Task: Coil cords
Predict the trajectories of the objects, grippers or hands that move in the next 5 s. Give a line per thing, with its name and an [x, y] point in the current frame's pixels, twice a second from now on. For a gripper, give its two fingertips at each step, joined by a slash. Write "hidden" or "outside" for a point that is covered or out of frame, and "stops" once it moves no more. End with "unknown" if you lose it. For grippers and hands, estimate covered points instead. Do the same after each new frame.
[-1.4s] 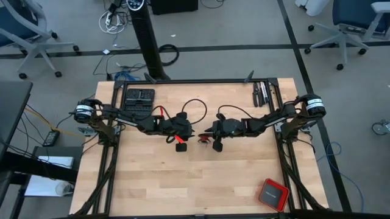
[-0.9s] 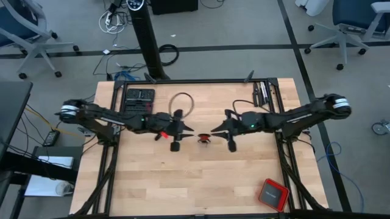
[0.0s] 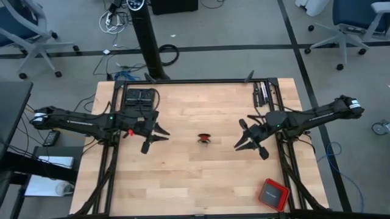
robot's left gripper: [170, 135]/[169, 139] [171, 133]/[170, 137] [171, 130]/[170, 134] [166, 128]/[164, 132] [158, 129]/[157, 133] [149, 127]/[148, 132] [142, 126]/[141, 131] [146, 128]/[144, 133] [152, 134]/[151, 138] stops
robot's right gripper: [236, 149]/[234, 146] [235, 153]/[233, 151] [233, 152]/[232, 150] [237, 151]/[235, 149] [238, 148]/[237, 146] [241, 146]/[240, 144] [237, 150]/[236, 148] [239, 150]/[238, 149] [242, 153]/[241, 152] [243, 151]/[242, 150] [245, 146]/[244, 145]

